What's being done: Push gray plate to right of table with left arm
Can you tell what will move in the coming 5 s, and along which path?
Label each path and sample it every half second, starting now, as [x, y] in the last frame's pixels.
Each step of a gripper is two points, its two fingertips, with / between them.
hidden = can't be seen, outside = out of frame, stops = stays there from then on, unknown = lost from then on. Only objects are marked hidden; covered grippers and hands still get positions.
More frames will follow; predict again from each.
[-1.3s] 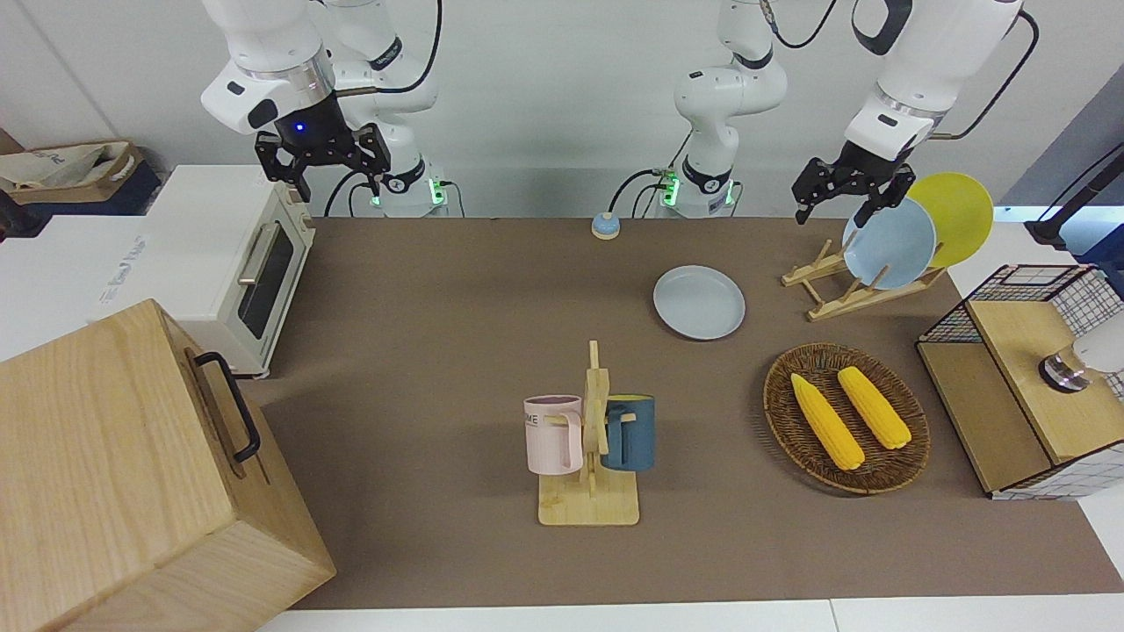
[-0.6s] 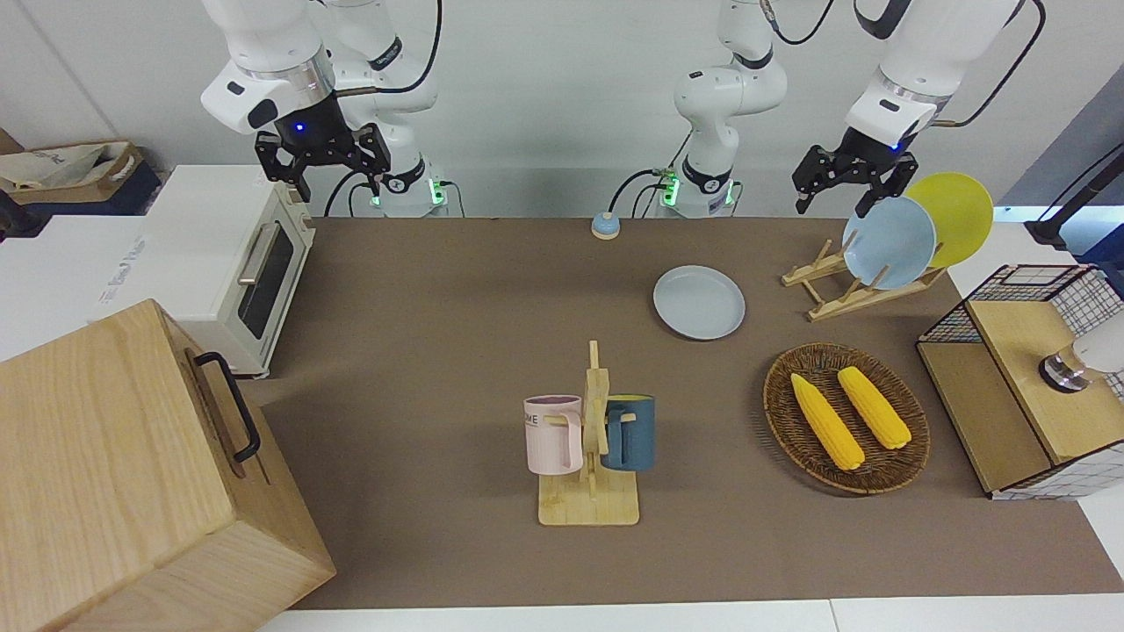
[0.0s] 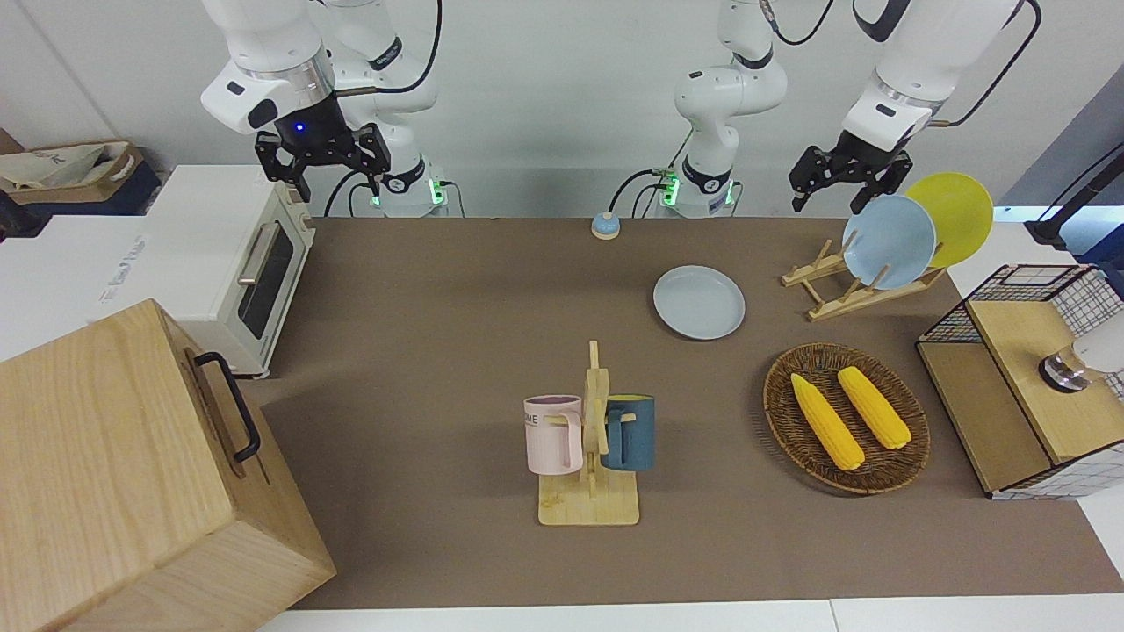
gray plate: [699, 302] [699, 302] [699, 302] [699, 302] [699, 302] [695, 300] [688, 298] [672, 299] [645, 301] [585, 300] [525, 298]
right gripper: [796, 211]/[854, 212] [758, 246]/[810, 248] [725, 277]/[773, 279] [720, 282]/[767, 283] [717, 294]/[755, 295] [720, 297]/[743, 299] [725, 298]/[731, 300] [709, 299]/[715, 301] [682, 299]/[687, 301] [622, 296]/[627, 297] [561, 291]/[567, 292]

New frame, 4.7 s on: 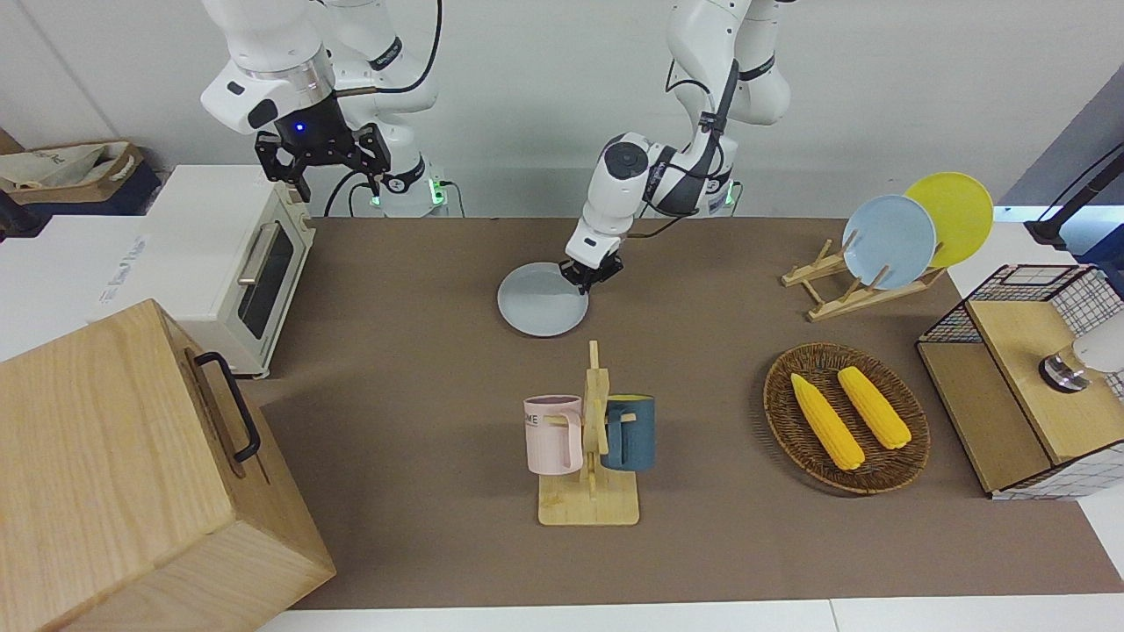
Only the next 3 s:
gray plate: [543, 298] [510, 298] [501, 298] stops
right gripper: [580, 293]/[585, 293] [547, 290]/[553, 291] [537, 291]/[543, 291] [530, 293]/[537, 293] [527, 297]/[555, 293] [560, 279]/[606, 275] [626, 259]/[679, 255]

